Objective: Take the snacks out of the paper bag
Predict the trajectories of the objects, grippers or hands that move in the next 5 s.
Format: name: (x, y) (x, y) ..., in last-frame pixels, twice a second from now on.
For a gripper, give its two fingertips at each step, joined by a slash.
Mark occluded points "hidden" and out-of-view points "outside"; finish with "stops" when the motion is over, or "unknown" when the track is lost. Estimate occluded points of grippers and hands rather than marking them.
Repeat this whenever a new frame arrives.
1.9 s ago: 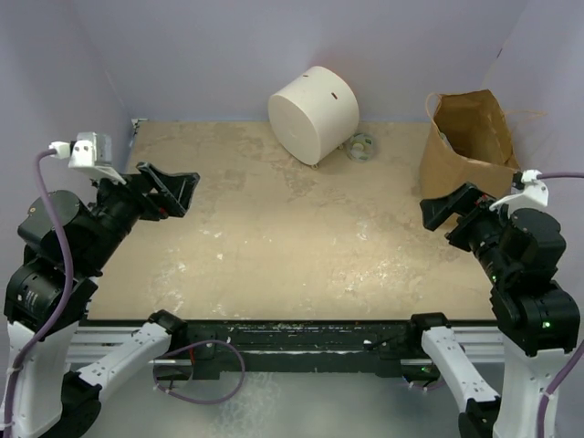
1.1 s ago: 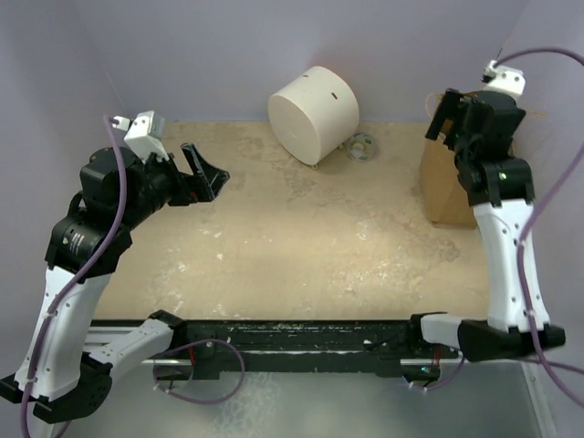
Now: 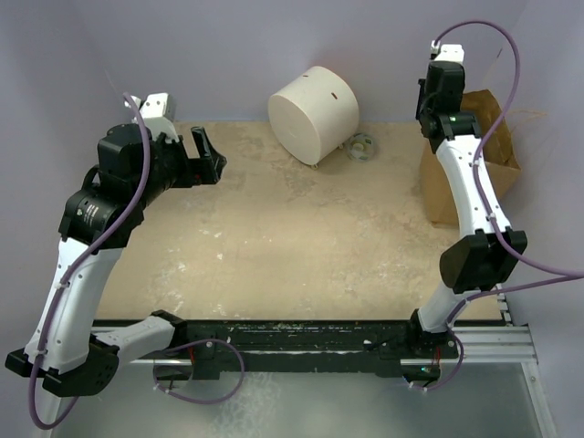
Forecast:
brown paper bag: (468, 157) (442, 165) (392, 187) (336, 202) (332, 203) (334, 203) (334, 203) (334, 203) (334, 203) (330, 203) (306, 202)
small green snack pouch: hidden hidden hidden (317, 196) (317, 197) (318, 196) (318, 195) (318, 195) (318, 195) (315, 195) (295, 191)
large green and white snack bag: hidden hidden hidden (305, 197) (303, 197) (305, 195) (305, 194) (305, 194) (305, 194) (302, 194) (280, 188)
teal snack packet: hidden hidden hidden (330, 208) (329, 212) (330, 212) (330, 212) (330, 212) (330, 212) (327, 211) (304, 208)
robot's left gripper: (187, 160)/(224, 159) (181, 162)/(218, 160) (178, 171)/(214, 169) (172, 188)/(207, 183) (164, 198)/(197, 192) (186, 190)/(218, 186) (243, 181)/(264, 176) (275, 176)/(290, 166) (280, 178)/(287, 172) (284, 173)/(285, 173) (284, 171)/(284, 171)
robot's right gripper: (433, 106)/(433, 106) (398, 121)/(398, 121) (343, 148)/(343, 148) (258, 181)/(258, 181) (241, 183)/(254, 179) (273, 175)/(311, 166) (330, 156)/(368, 158) (379, 138)/(419, 149) (368, 139)/(407, 148) (374, 149)/(398, 156) (365, 156)/(373, 158)

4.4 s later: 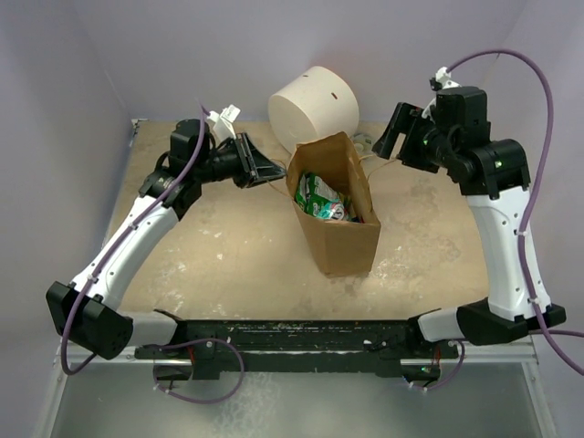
brown paper bag: (334, 203) (310, 202) (285, 201) (253, 204) (239, 215) (224, 225) (218, 231) (211, 239) (206, 243) stops
small green snack pouch: (318, 195) (298, 191) (278, 187) (251, 189) (245, 201) (238, 212) (230, 220) (224, 228) (218, 233) (217, 232) hidden
large green and white snack bag: (305, 194) (284, 189) (262, 184) (238, 182) (235, 189) (232, 196) (221, 206) (210, 216) (202, 222) (200, 217) (200, 216)
teal snack packet: (330, 212) (307, 208) (285, 205) (255, 210) (242, 221) (228, 233) (215, 239) (203, 245) (193, 247) (190, 243) (189, 242)
robot's left gripper: (283, 173)/(285, 172) (284, 172)/(284, 172) (260, 152)/(260, 152) (176, 108)/(176, 108) (222, 142)/(222, 142) (233, 178)/(233, 178) (200, 184)/(200, 184) (201, 197)/(201, 197) (201, 188)/(201, 188) (199, 174)/(199, 174) (200, 175)/(200, 175)
robot's right gripper: (376, 147)/(405, 155) (364, 155)/(376, 159) (355, 155)/(355, 155) (254, 152)/(254, 152) (272, 197)/(274, 197) (291, 213)/(298, 212) (269, 228)/(278, 219) (240, 259)/(243, 238) (221, 270)/(220, 248) (219, 256)/(214, 233) (220, 242)/(216, 230)

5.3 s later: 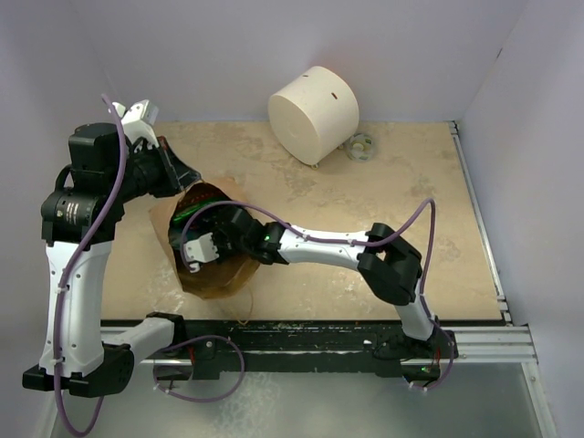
small green snack pouch: hidden hidden (235, 220) (305, 162) (350, 163) (390, 192) (401, 212) stops
large green and white snack bag: (199, 214) (197, 210) (196, 203) (198, 198) (202, 198) (204, 201) stops
teal snack packet: (187, 240) (184, 238) (186, 240) (186, 239) (187, 238) (189, 240) (189, 240) (190, 240) (193, 242) (196, 244) (198, 245)
robot's right gripper: (218, 236)/(218, 235) (211, 224)/(211, 224) (234, 216)/(234, 216) (319, 163)/(319, 163) (360, 156)/(360, 156) (409, 184)/(409, 184) (419, 209)/(438, 226) (327, 160)/(350, 159) (229, 231)/(233, 198) (204, 226)/(202, 202) (206, 217)/(204, 198)

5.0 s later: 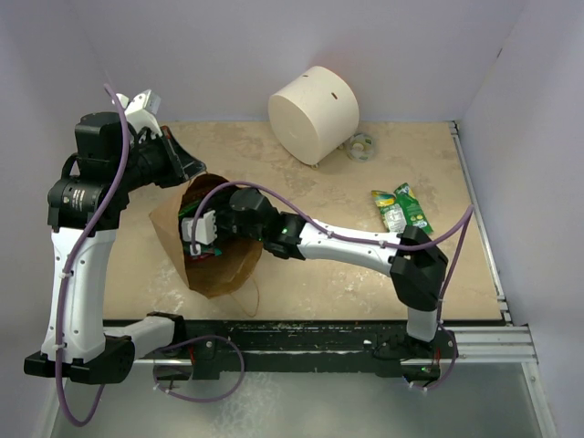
brown paper bag: (206, 235) (206, 235) (206, 234) (206, 231) (206, 228) (207, 224) (207, 223) (207, 223) (208, 224) (209, 226) (210, 228)
large green and white snack bag: (206, 204) hidden hidden hidden (208, 203) (254, 187) (290, 174) (316, 179) (329, 194) (339, 213) (349, 231)
blue Kettle chips bag: hidden hidden hidden hidden (215, 229) (219, 228) (224, 223) (228, 222) (230, 222) stops
dark blue Burts chips bag: hidden hidden hidden hidden (193, 235) (183, 225) stops
robot's left gripper: (205, 165)/(205, 165) (204, 167)/(204, 167) (197, 167)/(197, 167) (186, 162)/(186, 162) (180, 159)/(180, 159) (181, 161)/(181, 161) (180, 162)/(180, 162) (182, 164)/(182, 164) (181, 166)/(181, 166) (182, 169)/(182, 169) (182, 178)/(182, 178)
robot's right gripper: (206, 217)/(203, 198) (201, 204)/(200, 191) (199, 198)/(199, 198) (199, 184)/(199, 184) (206, 184)/(206, 184) (259, 137)/(259, 137) (371, 95)/(371, 95) (353, 149)/(353, 149) (365, 203)/(365, 203) (374, 248)/(375, 250) (368, 231)/(383, 247)

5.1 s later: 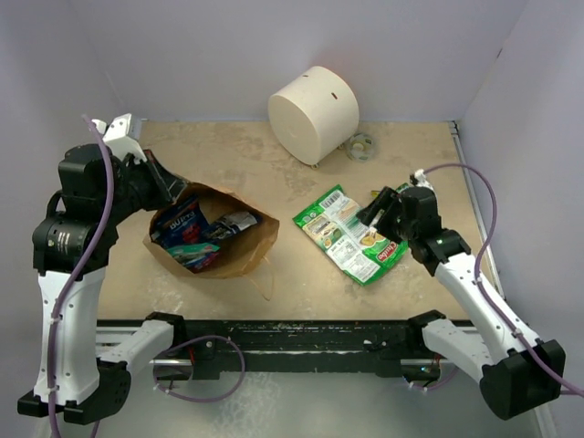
brown paper bag: (211, 229) (211, 264) (210, 262) (208, 256) (206, 252) (207, 249) (206, 246) (200, 238) (195, 229) (194, 226) (197, 229)
blue Kettle chips bag: (233, 225) (231, 254) (228, 254) hidden hidden hidden (215, 240) (238, 224) (324, 130) (311, 168) (336, 204)
dark blue Burts chips bag: (182, 227) (195, 241) (193, 238) (192, 233) (191, 231) (188, 236) (185, 240) (182, 234) (187, 234) stops
teal snack packet: (193, 254) (191, 268) (189, 266) (189, 265) hidden hidden (192, 267) (184, 264) (180, 258) stops
robot's left gripper: (186, 181)/(186, 181) (208, 190)/(208, 190) (209, 183)/(209, 183) (201, 179)/(201, 179) (184, 170)/(184, 170) (191, 178)/(191, 178) (189, 172)/(189, 172) (183, 171)/(183, 171) (186, 170)/(186, 170) (189, 169)/(189, 169) (192, 168)/(192, 168)
robot's right gripper: (358, 215)/(376, 225) (265, 236)/(272, 207) (210, 268)/(205, 242) (226, 260)/(221, 243) (210, 227)/(210, 227) (207, 218)/(207, 218) (208, 208)/(208, 208) (249, 196)/(249, 196) (337, 127)/(337, 127) (327, 156)/(327, 156) (334, 197)/(334, 197)

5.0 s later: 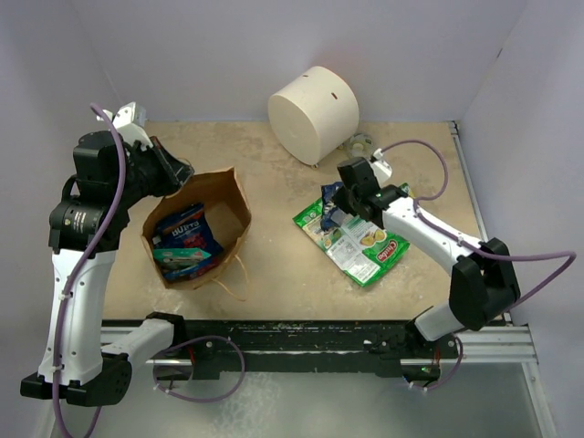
brown paper bag: (197, 229) (198, 230) (201, 236) (205, 245) (209, 254) (210, 262) (210, 262) (210, 261) (210, 261) (210, 260) (208, 256)
blue Kettle chips bag: (338, 206) (343, 221) (347, 228) (350, 231) stops
dark blue Burts chips bag: (187, 234) (187, 234) (188, 235) (189, 237) (191, 240) (198, 244) (198, 244) (197, 243) (196, 242) (194, 242) (190, 241)
teal snack packet: (182, 257) (182, 258) (184, 261) (187, 265) (191, 270) (197, 272) (197, 272) (196, 272) (195, 271) (192, 270) (187, 270)
robot's left gripper: (192, 168)/(192, 168) (194, 169)/(194, 169) (195, 169)/(195, 169) (195, 175)/(195, 175) (206, 185)/(206, 185) (214, 190)/(214, 190) (214, 189)/(214, 189) (211, 189)/(211, 189) (210, 188)/(210, 188) (209, 187)/(209, 187) (200, 188)/(200, 188)
robot's right gripper: (335, 198)/(335, 198) (357, 227)/(357, 227) (366, 246)/(371, 250) (374, 238)/(387, 247) (306, 203)/(326, 188) (224, 262)/(222, 234) (201, 255)/(197, 235) (193, 278)/(187, 252) (191, 280)/(187, 255) (192, 273)/(191, 260) (196, 254)/(196, 254)

